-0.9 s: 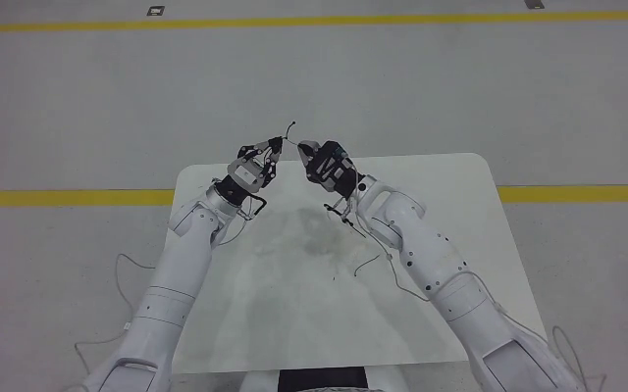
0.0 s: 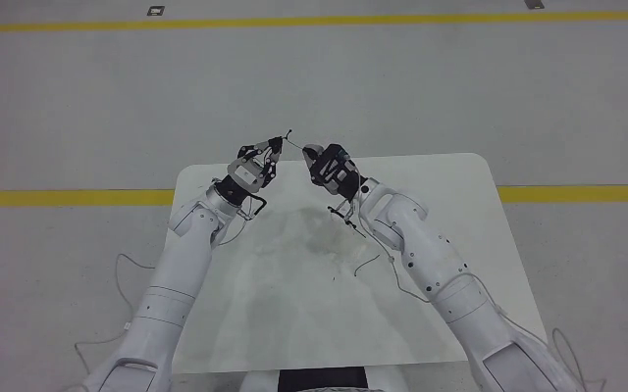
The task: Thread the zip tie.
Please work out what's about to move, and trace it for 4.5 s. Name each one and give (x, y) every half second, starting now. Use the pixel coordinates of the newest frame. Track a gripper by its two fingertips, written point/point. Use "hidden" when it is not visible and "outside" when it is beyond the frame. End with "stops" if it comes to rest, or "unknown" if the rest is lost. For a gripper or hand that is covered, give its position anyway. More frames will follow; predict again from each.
thin black zip tie: (296, 146) (298, 148) (300, 149) (302, 151) (303, 147) (303, 144) (294, 146) (285, 148) (274, 154) (272, 169)
thin black zip tie: (275, 143) (275, 143) (275, 143) (275, 143) (275, 143) (275, 142) (265, 145) (255, 148) (246, 154) (244, 167)
robot's left gripper: (283, 138)/(282, 137) (283, 138)/(282, 137) (283, 138)/(282, 137) (283, 138)/(282, 137) (283, 138)/(282, 137) (283, 138)/(282, 137) (267, 139)/(267, 139) (262, 143)/(262, 143) (254, 150)/(253, 149) (251, 163)/(251, 162)
robot's right gripper: (302, 150)/(302, 150) (304, 152)/(305, 151) (304, 153)/(305, 153) (306, 154)/(306, 154) (308, 160)/(328, 140) (305, 174)/(349, 133) (327, 165)/(365, 149) (334, 159)/(365, 152) (351, 152)/(374, 152) (351, 152)/(374, 152)

